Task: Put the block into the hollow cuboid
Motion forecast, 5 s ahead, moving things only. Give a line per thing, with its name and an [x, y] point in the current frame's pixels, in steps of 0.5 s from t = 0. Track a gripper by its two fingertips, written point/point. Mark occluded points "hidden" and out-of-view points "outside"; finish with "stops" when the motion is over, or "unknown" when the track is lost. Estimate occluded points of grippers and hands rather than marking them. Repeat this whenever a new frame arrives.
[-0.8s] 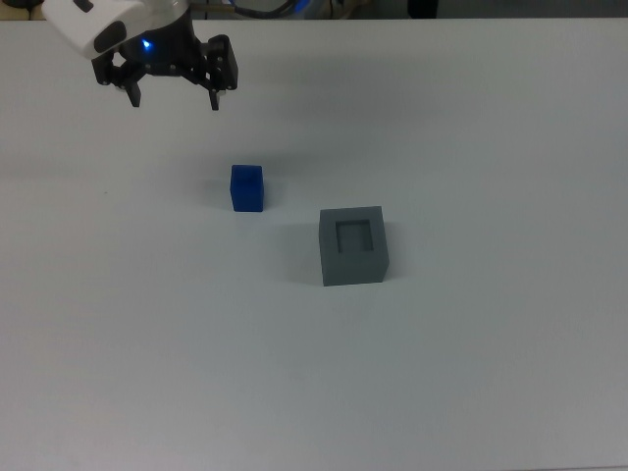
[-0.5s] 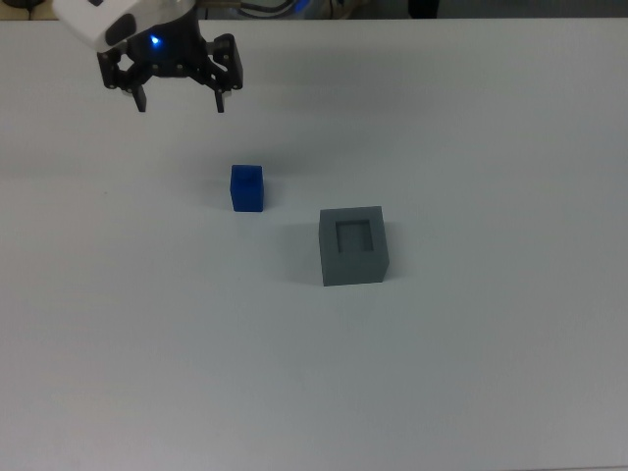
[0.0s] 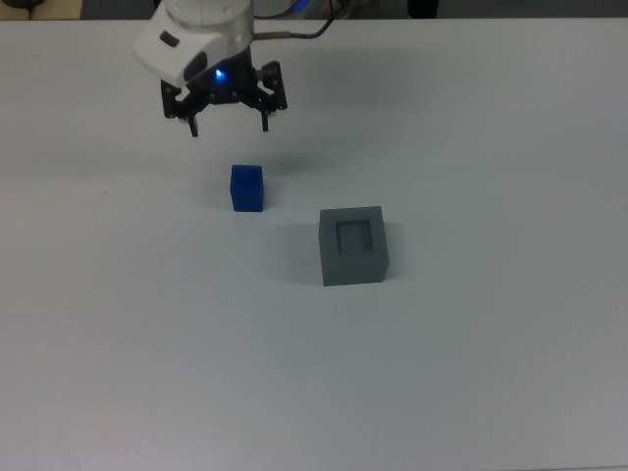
blue block: [247, 188] [247, 188] [246, 189] [245, 190] [252, 193] [284, 202] [325, 218] [354, 223] [354, 224] [356, 226] [358, 228]
gripper: [199, 132]/[263, 127] [211, 145]/[270, 137] [214, 163]/[270, 155] [222, 179]/[260, 173] [234, 183]/[265, 178] [267, 182]/[302, 180] [312, 202]/[347, 200] [338, 205]/[372, 202] [337, 207]/[371, 205] [330, 207]/[376, 204] [284, 185]/[350, 183]

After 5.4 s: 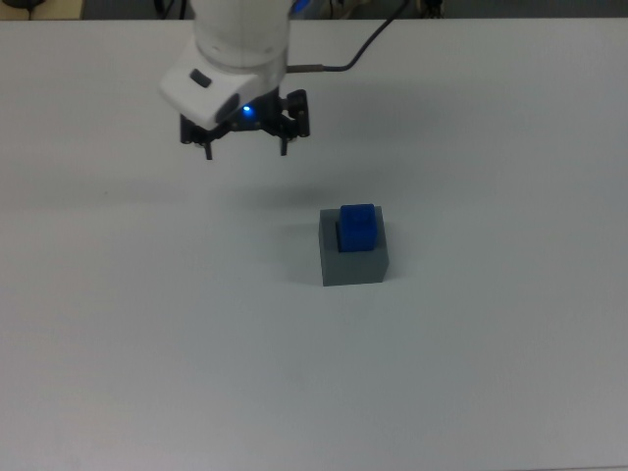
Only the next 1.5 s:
gripper: [215, 155]/[282, 151] [195, 153]/[263, 151] stops

